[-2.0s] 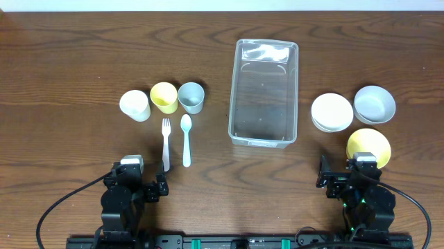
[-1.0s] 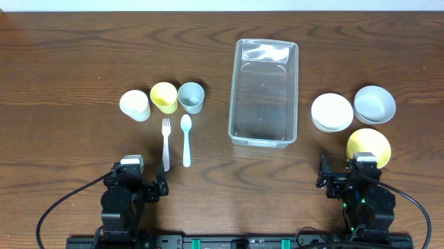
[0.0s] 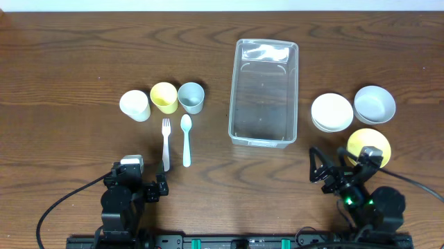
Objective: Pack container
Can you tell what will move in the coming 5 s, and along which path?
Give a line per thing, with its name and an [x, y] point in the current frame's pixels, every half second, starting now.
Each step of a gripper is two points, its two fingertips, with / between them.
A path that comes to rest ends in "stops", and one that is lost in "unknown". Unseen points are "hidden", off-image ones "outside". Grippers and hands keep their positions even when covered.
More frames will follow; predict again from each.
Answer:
yellow bowl: [368, 149] [368, 149] [368, 149] [367, 148] [365, 146] [337, 107] [287, 65] [263, 59] [259, 66] [256, 72] [256, 72]
robot's right gripper: [312, 148]/[337, 150] [351, 114]/[390, 127] [378, 129]/[407, 148] [374, 152]/[395, 169] [380, 168]/[380, 168] [366, 121]/[366, 121] [302, 62]/[302, 62] [266, 66]/[266, 66] [267, 62]/[287, 65] [365, 64]/[387, 77] [376, 115]/[393, 129]

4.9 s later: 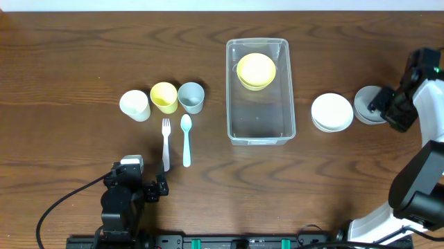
grey bowl: [375, 105] [375, 105] [382, 99] [345, 64] [269, 50] [255, 67] stops
white bowl: [332, 113] [332, 113] [318, 116] [312, 118] [312, 118] [312, 118] [312, 118] [312, 118] [312, 118] [312, 118] [285, 65]
robot's right gripper: [372, 110]/[391, 123] [383, 115]/[397, 128] [384, 126]/[384, 126] [393, 67]/[393, 67] [280, 57]/[280, 57] [265, 63]/[279, 67] [327, 72]/[351, 81] [321, 111]/[340, 118] [322, 121]/[334, 126] [330, 125]/[330, 125] [317, 60]/[317, 60]

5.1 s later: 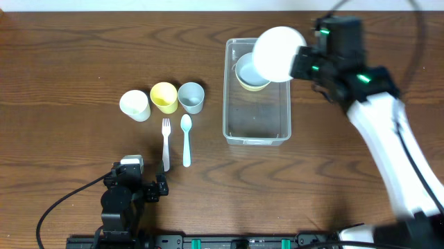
white bowl: [280, 54] [255, 59] [255, 68] stops
white cup: [135, 105] [135, 105] [135, 105] [135, 105] [135, 105] [135, 105] [135, 105] [135, 106] [132, 110] [200, 101] [244, 104]
robot's left gripper: [129, 159]/[164, 160] [129, 159]/[164, 160] [129, 159]/[164, 160] [129, 158]/[164, 159] [116, 146]/[154, 145] [114, 98]/[151, 93] [83, 108]/[112, 85] [102, 117]/[129, 100] [122, 110]/[123, 109] [153, 83]/[153, 83] [247, 95]/[247, 95]
robot's right gripper: [301, 57]/[301, 57] [270, 64]/[271, 64] [285, 59]/[308, 67] [370, 83]/[397, 110] stops

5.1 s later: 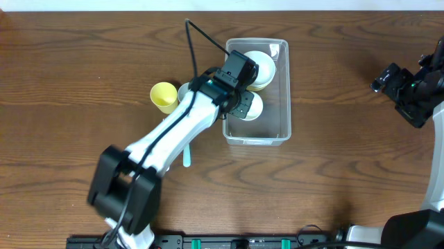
white cup: [248, 106] [245, 90] [242, 97] [241, 98] [239, 99] [239, 100] [239, 100] hidden hidden [239, 100] [235, 99]
yellow cup: [164, 98] [164, 98] [164, 98] [164, 98] [164, 98] [164, 98] [165, 91] [199, 93] [263, 110] [268, 104] [265, 99]
robot's left gripper: [244, 98]/[245, 98] [241, 82]/[242, 82] [236, 91]/[237, 91] [231, 81]/[248, 87] [191, 74]/[218, 81] [143, 95]/[166, 90] [159, 100]/[159, 100] [195, 74]/[196, 74] [258, 103]/[259, 103] [262, 101]/[262, 101] [255, 95]/[269, 101]

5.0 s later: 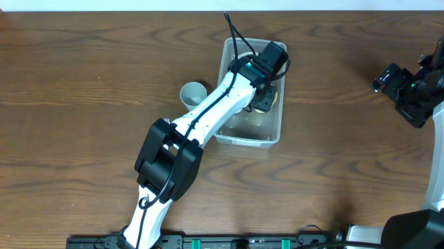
grey cup: [194, 98] [194, 98] [194, 98] [191, 100] [213, 104] [253, 108] [251, 117] stops
robot's left gripper: [255, 96]/[269, 101] [233, 83]/[254, 91] [165, 81]/[185, 80] [182, 99]/[186, 99] [186, 79]/[187, 79] [248, 103]/[248, 103] [245, 109]/[246, 110] [231, 114]/[243, 119] [160, 99]/[181, 100] [157, 133]/[173, 133] [163, 144]/[172, 144]

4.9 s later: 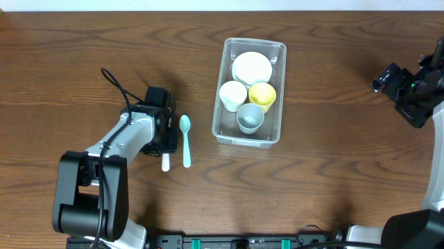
white plastic fork: [166, 145] [166, 148] [185, 141] [230, 116] hidden [246, 138] stops
mint plastic spoon: [186, 141] [186, 141] [186, 141] [186, 141] [186, 141] [186, 141] hidden [186, 141] [186, 141] [183, 141] [176, 139]
robot's left gripper: [160, 145]/[174, 145] [167, 141]/[173, 141] [168, 136]/[170, 136] [240, 113]/[241, 114] [262, 128]/[262, 130] [256, 125]/[255, 128] [253, 100]/[257, 137] [162, 99]/[196, 115] [167, 128]/[194, 129] [177, 135]/[189, 136] [179, 134]/[181, 134]

